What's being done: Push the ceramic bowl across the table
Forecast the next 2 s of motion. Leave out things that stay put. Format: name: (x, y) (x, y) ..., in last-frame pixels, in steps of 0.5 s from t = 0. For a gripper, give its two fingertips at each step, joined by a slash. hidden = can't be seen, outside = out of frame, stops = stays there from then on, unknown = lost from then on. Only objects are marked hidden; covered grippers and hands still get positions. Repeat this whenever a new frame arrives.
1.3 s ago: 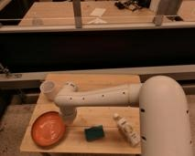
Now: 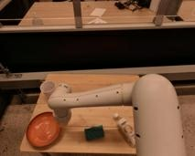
orange ceramic bowl: (43, 130) (42, 130) (40, 130) (38, 130) (36, 130)
robot's right gripper: (65, 128)/(60, 127) (64, 128)/(58, 128) (61, 128)/(56, 128) (59, 128)/(54, 128) (58, 128)/(52, 128)

